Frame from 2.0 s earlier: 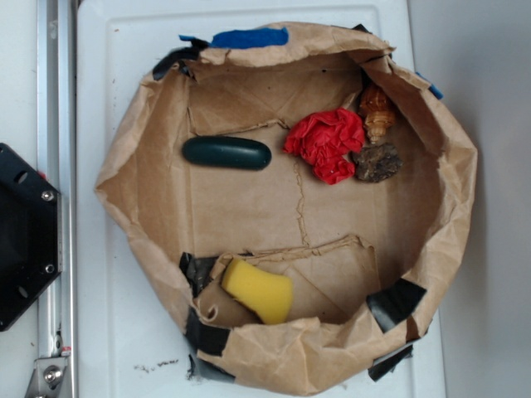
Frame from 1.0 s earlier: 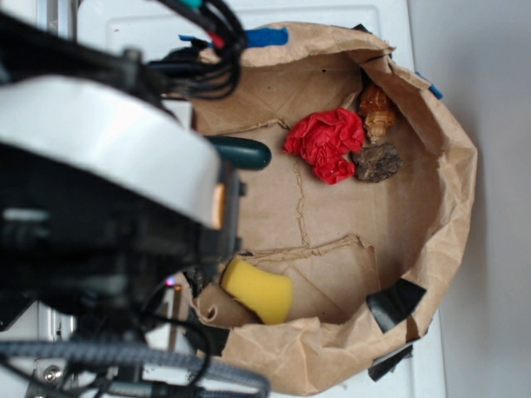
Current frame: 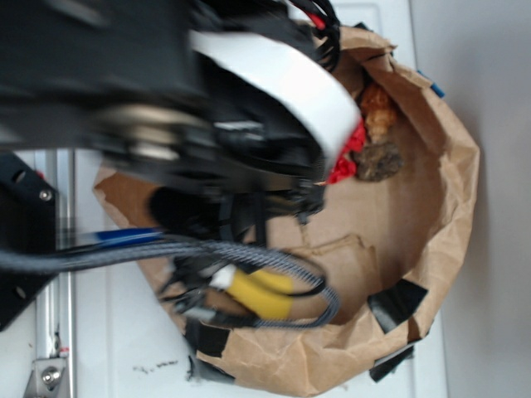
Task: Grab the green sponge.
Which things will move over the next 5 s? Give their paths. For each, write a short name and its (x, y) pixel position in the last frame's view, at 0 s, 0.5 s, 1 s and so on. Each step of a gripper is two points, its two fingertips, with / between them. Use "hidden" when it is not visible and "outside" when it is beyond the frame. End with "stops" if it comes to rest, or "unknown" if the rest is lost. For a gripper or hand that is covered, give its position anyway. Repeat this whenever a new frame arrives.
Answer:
yellow sponge: (259, 290) (259, 291) (263, 294) (264, 295) (264, 295) (264, 295) (262, 297) (262, 297) (262, 297) (265, 298) (266, 299)
black robot gripper: (257, 104)/(236, 195) (323, 122)/(308, 201) (277, 174)/(261, 250) (250, 182)/(232, 257) (247, 178)/(229, 253) (249, 182)/(230, 256) (256, 199)/(234, 274) (271, 202)/(245, 277) (278, 220)/(251, 290) (286, 232)/(261, 300) (292, 246)/(269, 309)

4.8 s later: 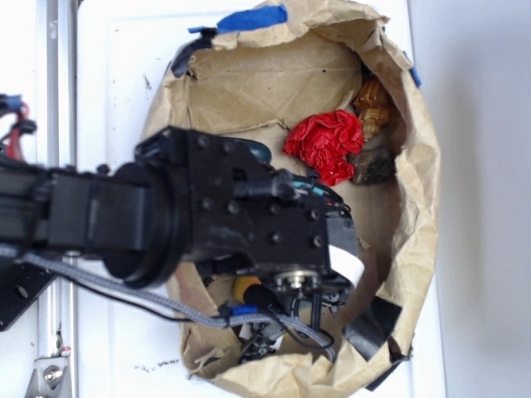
yellow sponge: (265, 298) (267, 300) (265, 299) (263, 298) (261, 298) (263, 303) (261, 307) (259, 309) (259, 312) stops
black robot gripper: (292, 242)/(268, 308) (292, 251)/(270, 310) (283, 260)/(266, 302) (274, 268)/(263, 295) (274, 261)/(264, 284) (267, 254)/(256, 277) (257, 239)/(245, 268) (250, 220)/(231, 269) (252, 211)/(225, 281) (261, 219)/(230, 290) (268, 224)/(234, 292)

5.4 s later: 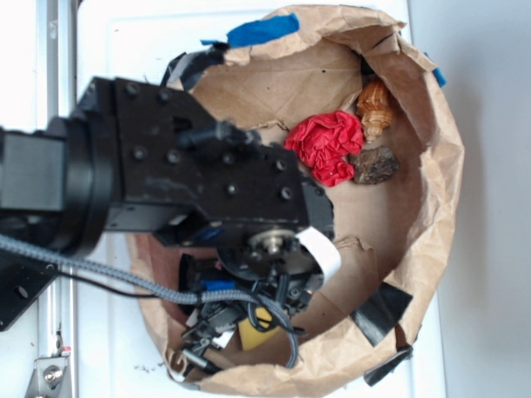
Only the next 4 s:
yellow sponge: (260, 317) (264, 321) (268, 325) (269, 329) (270, 330) (267, 331) (258, 320) (267, 269) (284, 205)
dark brown rock: (374, 166) (372, 167) (369, 167) (363, 172) stops
black robot gripper: (274, 228)/(237, 294) (281, 245)/(244, 308) (289, 261)/(251, 322) (286, 282)/(257, 332) (282, 294)/(261, 332) (276, 301)/(259, 331) (265, 288)/(249, 318) (270, 231)/(255, 264) (285, 163)/(269, 197)

